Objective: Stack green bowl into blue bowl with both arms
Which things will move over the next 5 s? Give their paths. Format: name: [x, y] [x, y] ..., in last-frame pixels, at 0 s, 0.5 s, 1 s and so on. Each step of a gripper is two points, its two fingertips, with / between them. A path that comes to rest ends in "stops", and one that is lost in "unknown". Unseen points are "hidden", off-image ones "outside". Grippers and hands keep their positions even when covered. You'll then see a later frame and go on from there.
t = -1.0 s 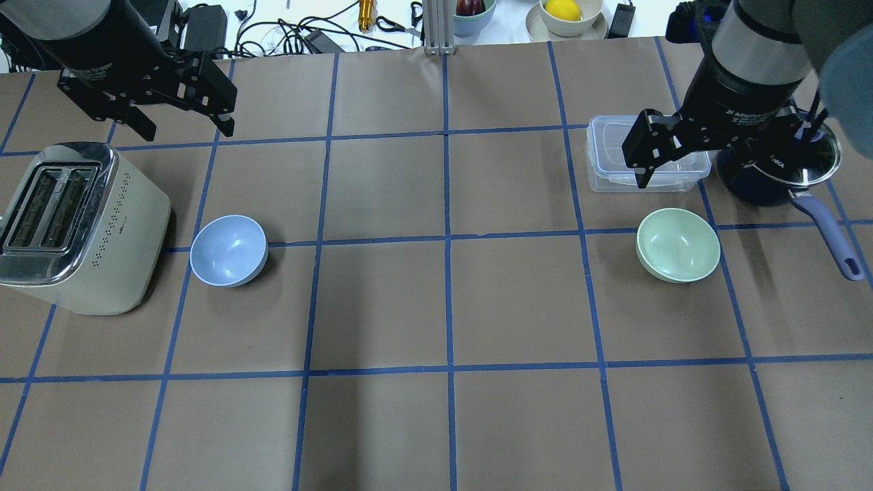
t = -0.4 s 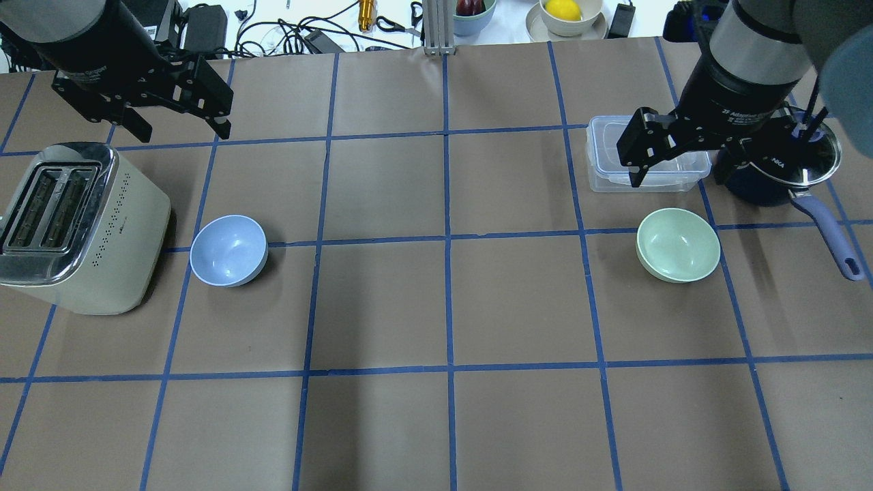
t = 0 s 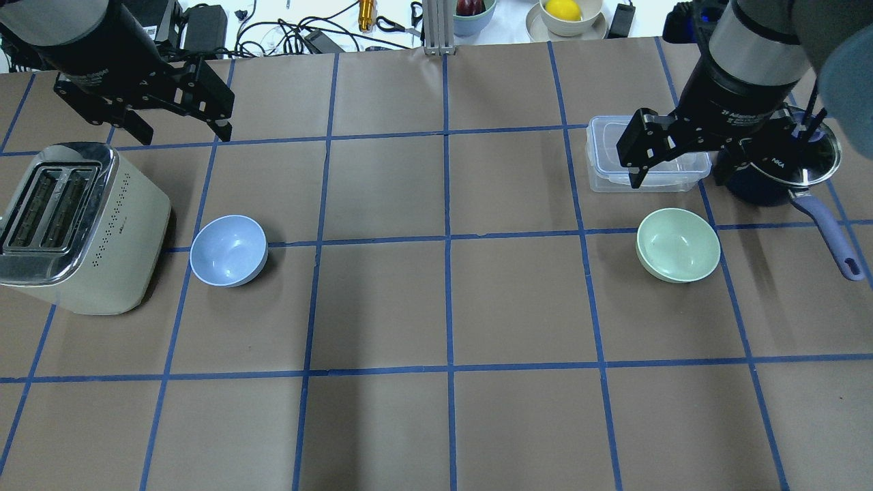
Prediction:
blue bowl: [228, 251] [228, 251] [228, 251] [228, 251] [228, 251] [247, 240] [371, 218] [425, 242] [433, 245] stops
green bowl: [678, 245] [678, 245] [678, 245] [678, 245] [678, 245] [678, 245] [678, 245] [678, 245] [681, 231] [683, 215] [601, 196]
robot's left gripper: [153, 138]/[226, 135] [159, 145]/[231, 141] [221, 201]/[276, 199] [248, 252]/[295, 253] [260, 250]/[286, 252] [295, 236]/[297, 236] [408, 216]/[411, 216] [457, 236]/[460, 235] [464, 233]/[482, 230] [377, 181]/[429, 176] [254, 149]/[313, 147]
robot's right gripper: [635, 182]/[712, 180] [635, 182]/[711, 181] [634, 183]/[711, 181] [644, 180]/[718, 179] [720, 177]/[785, 183] [718, 211]/[774, 218] [696, 239]/[747, 246] [693, 254]/[727, 259] [707, 258]/[710, 258] [712, 229]/[715, 230] [633, 203]/[636, 204]

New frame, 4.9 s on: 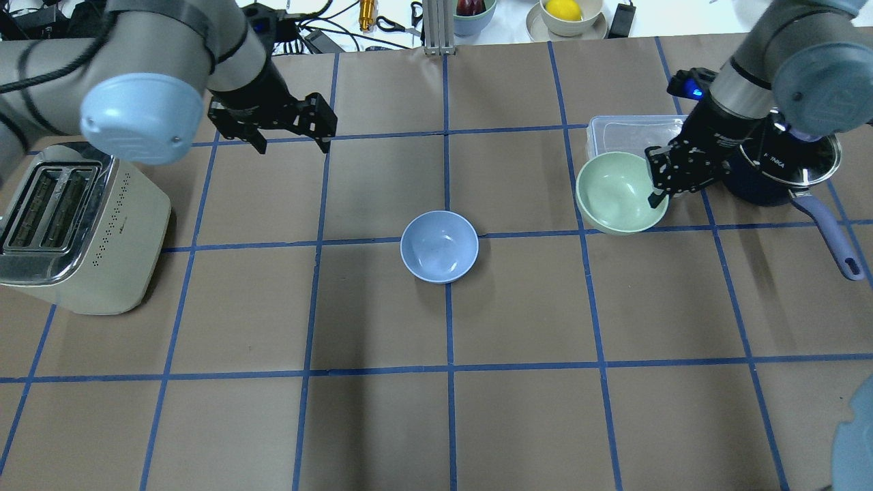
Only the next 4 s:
green bowl: [621, 194] [493, 208] [431, 225] [428, 234] [436, 241] stops
robot's left gripper: [267, 149]/[325, 148] [211, 160]/[279, 157] [173, 174]/[247, 170] [173, 159]/[247, 154] [172, 164]/[246, 158] [169, 147]/[244, 141] stops
robot's right gripper: [652, 204]/[655, 205] [527, 217]/[530, 217] [463, 237]/[466, 238] [463, 248]/[466, 249] [462, 243]/[477, 246] [482, 193]/[534, 203] [561, 167]/[629, 173] [585, 170]/[657, 174] [598, 165]/[672, 169]

